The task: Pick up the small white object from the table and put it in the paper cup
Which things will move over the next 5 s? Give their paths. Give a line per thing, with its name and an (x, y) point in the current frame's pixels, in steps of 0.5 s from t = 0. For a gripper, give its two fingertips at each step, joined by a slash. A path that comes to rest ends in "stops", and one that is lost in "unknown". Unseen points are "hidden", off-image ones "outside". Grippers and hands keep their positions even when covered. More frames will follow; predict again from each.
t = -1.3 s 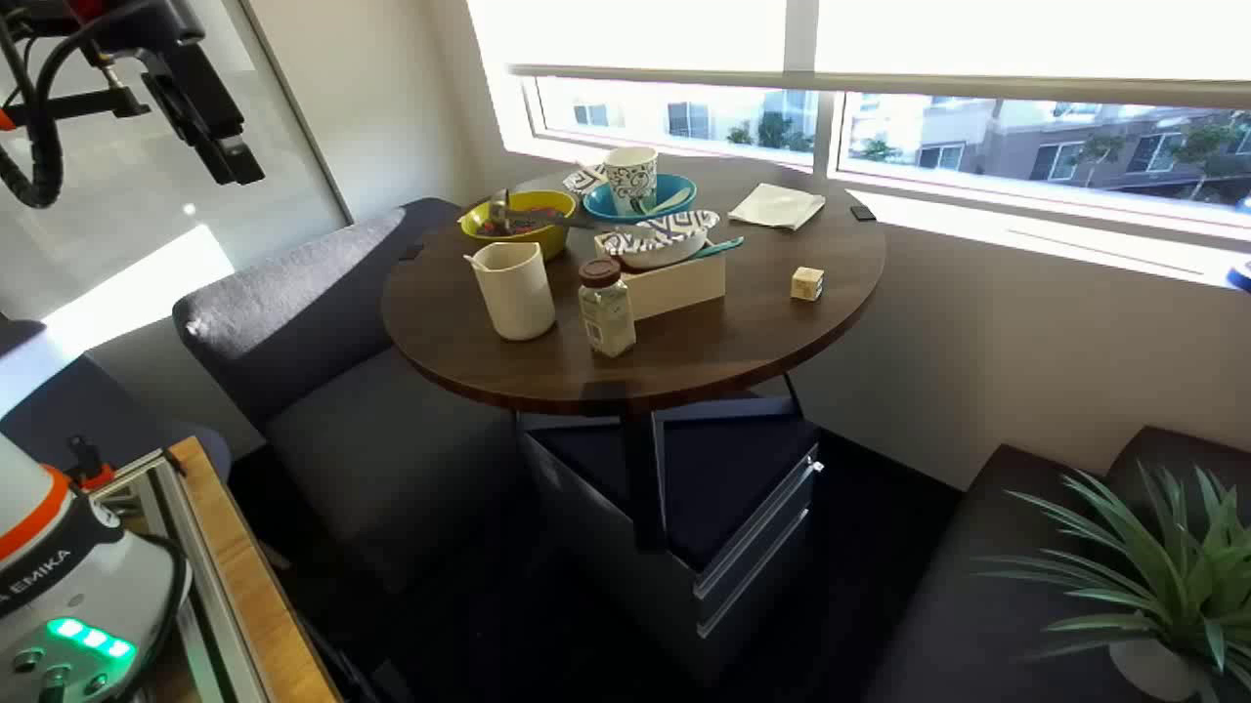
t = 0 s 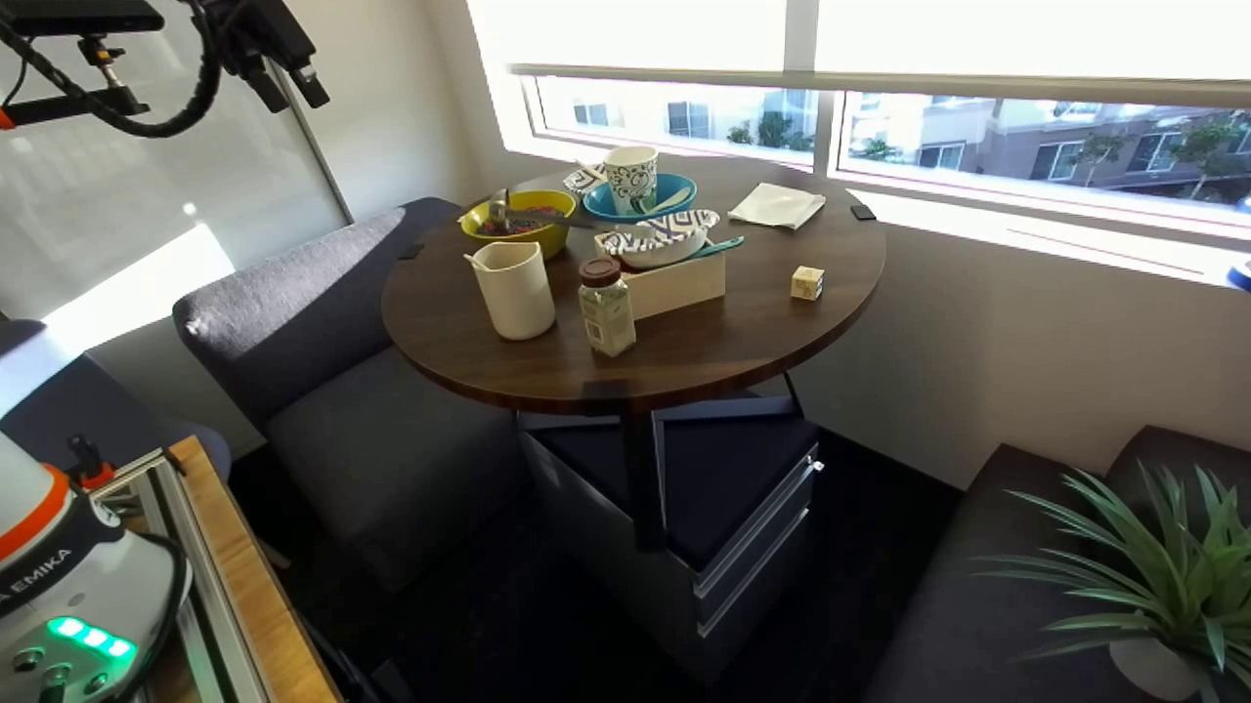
gripper: (323, 105)/(285, 110) (358, 170)/(327, 158) (359, 171)/(336, 153) (370, 196)/(369, 169) (379, 209)/(400, 182) (394, 233)/(424, 209) (405, 238)/(429, 215) (414, 245)/(433, 225) (421, 247)/(433, 233) (421, 253)/(431, 240) (426, 250)/(431, 243)

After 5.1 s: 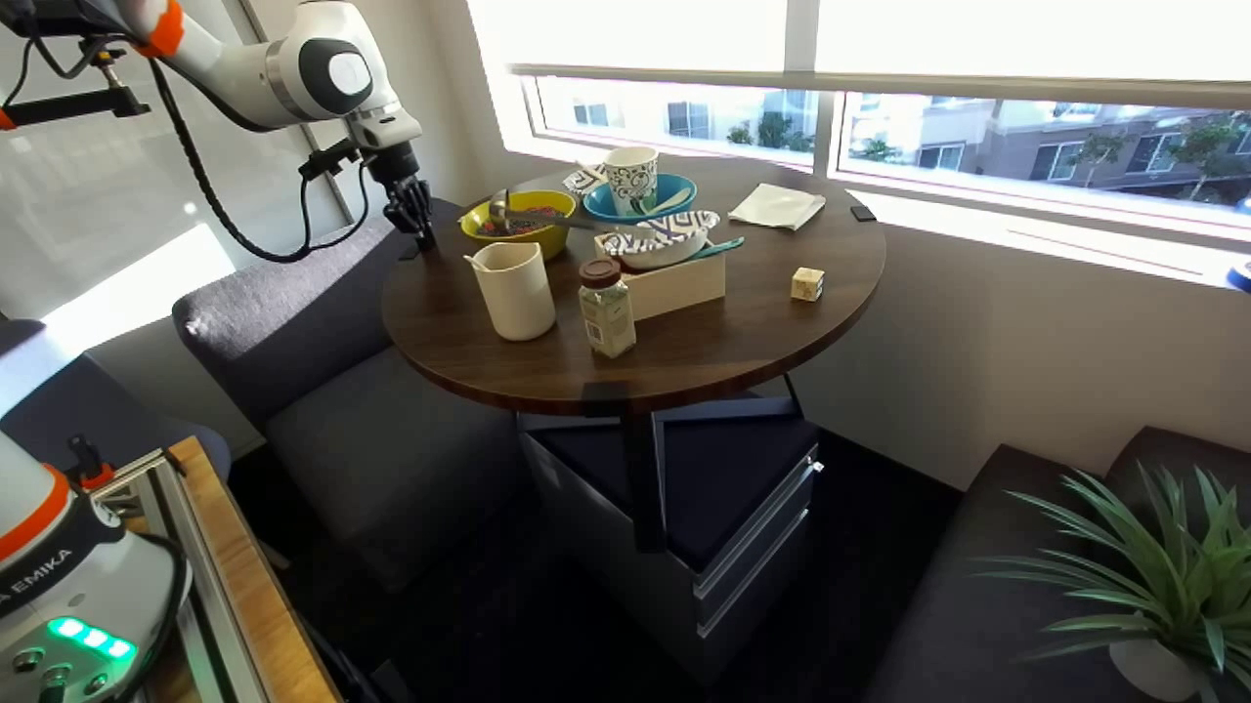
small white object: (428, 242) (434, 219) (454, 183) (476, 159) (488, 136) (526, 77) (566, 95) (602, 111) hidden hidden hidden
gripper: (427, 248)/(431, 244) (439, 229)/(439, 228) (443, 184)/(443, 183) (475, 164)/(476, 164) (492, 135)/(493, 134) (530, 78)/(530, 78) (575, 95)/(576, 95) (607, 115)/(607, 115) (620, 139)/(619, 129) (608, 134)/(609, 108) (526, 119)/(515, 100)

